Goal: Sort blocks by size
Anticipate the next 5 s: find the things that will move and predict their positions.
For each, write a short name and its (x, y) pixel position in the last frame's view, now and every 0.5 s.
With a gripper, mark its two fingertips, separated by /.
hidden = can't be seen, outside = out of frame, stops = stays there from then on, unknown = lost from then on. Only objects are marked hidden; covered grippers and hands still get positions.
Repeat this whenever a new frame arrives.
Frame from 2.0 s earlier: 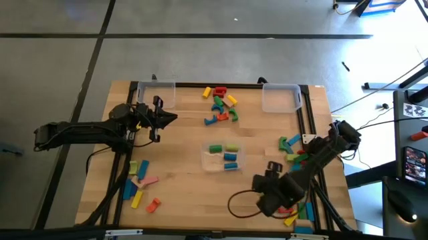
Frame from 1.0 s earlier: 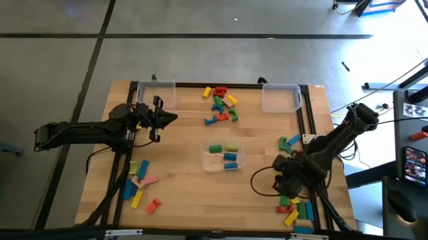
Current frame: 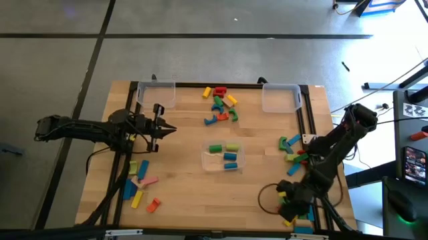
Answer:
robot's right gripper: (287, 218)/(293, 212) (300, 230)/(306, 223) (301, 228)/(307, 220) (298, 225)/(304, 217) (291, 220)/(297, 213) (297, 223)/(302, 215) (297, 222)/(302, 214) (299, 221)/(302, 216) (294, 216)/(297, 212) (264, 189)/(266, 184) (237, 152)/(239, 146)

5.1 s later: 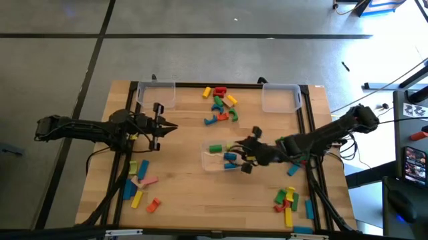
plain wooden cylinder: hidden (215, 156) (212, 159) (210, 163) stops
yellow cylinder: (207, 92) (207, 92) (207, 92) (207, 92) (207, 92) hidden hidden (207, 92) (209, 91) (215, 104) (223, 126)
robot's left gripper: (178, 126)/(178, 127) (183, 123)/(183, 124) (189, 123)/(190, 124) (201, 113)/(202, 114) (199, 95)/(202, 97) (202, 88)/(208, 94) (203, 92)/(209, 96) (202, 93)/(207, 97) (203, 94)/(206, 97) (209, 98)/(211, 102) (219, 125)/(219, 131)
robot's right gripper: (231, 149)/(233, 143) (220, 158)/(220, 152) (219, 157)/(219, 147) (235, 153)/(235, 141) (245, 149)/(247, 137) (246, 147)/(248, 136) stops

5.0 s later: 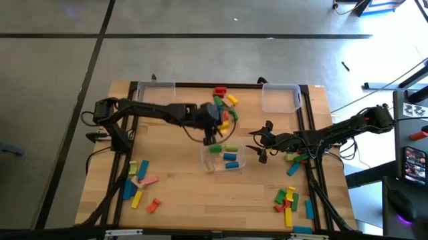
yellow cylinder: (223, 124) hidden hidden (214, 155) stops
green cylinder: (218, 101) (218, 101) (218, 101) (218, 101) (218, 101) (218, 101) hidden hidden (202, 110) (196, 111) (191, 110)
red arch block: (219, 94) (219, 94) (219, 94) (219, 94) (219, 94) (219, 94) (219, 94) hidden hidden (208, 101) (208, 101)
robot's left gripper: (219, 123)/(219, 129) (220, 141)/(220, 148) (221, 148)/(220, 158) (221, 129)/(222, 139) (215, 107)/(218, 115) (208, 91)/(211, 99) (216, 89)/(219, 97) (215, 95)/(218, 103) (210, 98)/(213, 106) (194, 105)/(200, 111) (187, 106)/(194, 111)

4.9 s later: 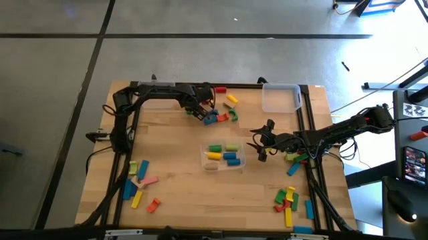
green cylinder: (191, 110) hidden hidden hidden hidden (220, 143) (219, 147) (218, 148) (220, 152) stops
robot's left gripper: (188, 105)/(195, 111) (185, 107)/(191, 113) (187, 108)/(190, 112) (192, 107)/(195, 111) (206, 121)/(208, 127) (218, 139)/(218, 146) (217, 145)/(217, 151) (216, 145)/(216, 152) (217, 143)/(217, 152) (220, 128)/(221, 138) (216, 109)/(219, 116)

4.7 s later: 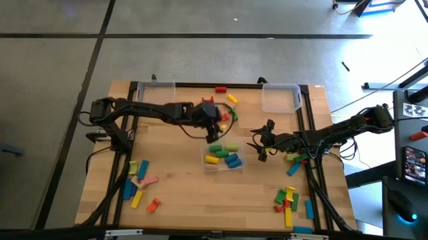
robot's left gripper: (220, 118)/(222, 127) (213, 108)/(216, 115) (208, 113)/(211, 119) (205, 106)/(207, 112) stops
robot's right gripper: (247, 143)/(250, 131) (247, 140)/(251, 128) (247, 129)/(253, 119) (242, 106)/(249, 97) (233, 98)/(240, 90) (232, 100)/(238, 92) (232, 101)/(238, 94) (234, 101)/(240, 93) (237, 102)/(243, 94) (245, 103)/(249, 94) (254, 111)/(255, 102)

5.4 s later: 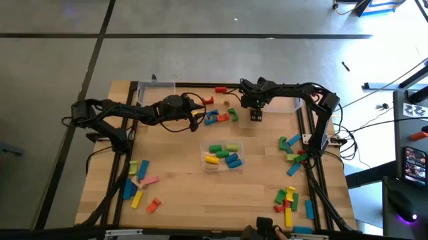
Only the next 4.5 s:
yellow cylinder: hidden hidden hidden (237, 123) (231, 143) (230, 151) (233, 152) stops
robot's right gripper: (253, 113)/(254, 105) (253, 111)/(253, 107) (246, 111)/(247, 106) (236, 127)/(235, 121) (231, 147)/(230, 142) (229, 155)/(228, 149) (233, 155)/(232, 144) (252, 142)/(256, 131) (268, 143)/(275, 134) (279, 146)/(288, 139)

